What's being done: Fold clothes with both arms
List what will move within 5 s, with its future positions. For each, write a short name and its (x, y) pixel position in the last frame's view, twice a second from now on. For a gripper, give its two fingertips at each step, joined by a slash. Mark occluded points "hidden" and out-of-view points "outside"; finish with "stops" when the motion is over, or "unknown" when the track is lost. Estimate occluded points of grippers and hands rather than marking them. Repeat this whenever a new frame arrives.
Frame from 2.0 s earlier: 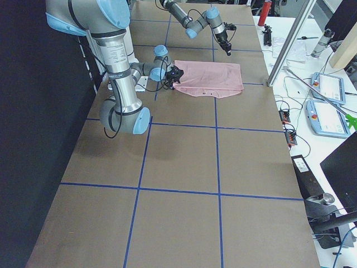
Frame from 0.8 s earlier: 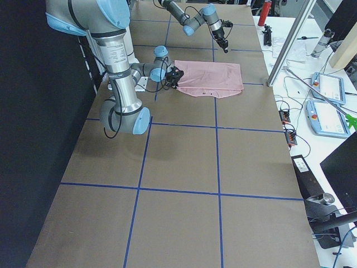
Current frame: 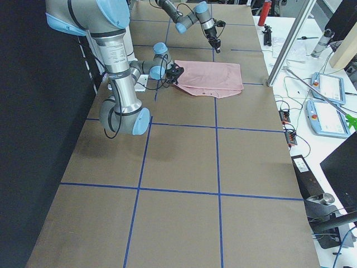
robot's left gripper: (218, 53)/(219, 54) (191, 56)/(193, 57) (180, 59)/(183, 61) (175, 62)/(178, 64) (174, 62)/(177, 64) (174, 61)/(177, 64) (174, 61)/(176, 63) stops

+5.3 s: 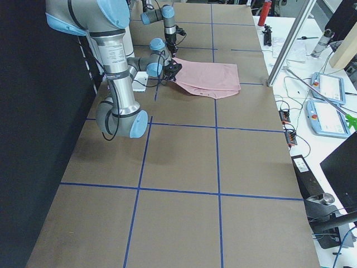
pink shirt: (206, 79) (193, 79) (197, 81) (203, 82) (204, 83) stops
robot's left gripper: (173, 58)/(173, 58) (164, 48)/(164, 48) (185, 49)/(185, 49) (204, 52)/(204, 52) (206, 54)/(206, 54) (219, 59)/(219, 59) (220, 52)/(224, 56) (217, 33)/(217, 38) (216, 7)/(212, 11) outside/(205, 2) outside/(197, 1)
robot's right gripper: (175, 80)/(174, 81) (164, 75)/(164, 75) (188, 73)/(188, 73) (208, 78)/(208, 78) (212, 80)/(212, 80) (224, 87)/(223, 90) (235, 87)/(230, 97) (237, 104)/(234, 117) (229, 140)/(231, 157) (212, 164)/(217, 183) (195, 161)/(199, 180)

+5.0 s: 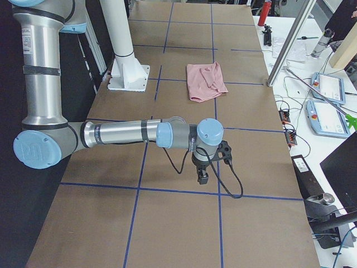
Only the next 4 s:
robot's right gripper: (194, 161)/(199, 180) (192, 165)/(196, 184) (189, 169)/(194, 188) (189, 173)/(195, 192) (189, 171)/(194, 190) (187, 167)/(192, 186) (186, 168)/(191, 187) (184, 170)/(189, 189) (184, 170)/(189, 189)

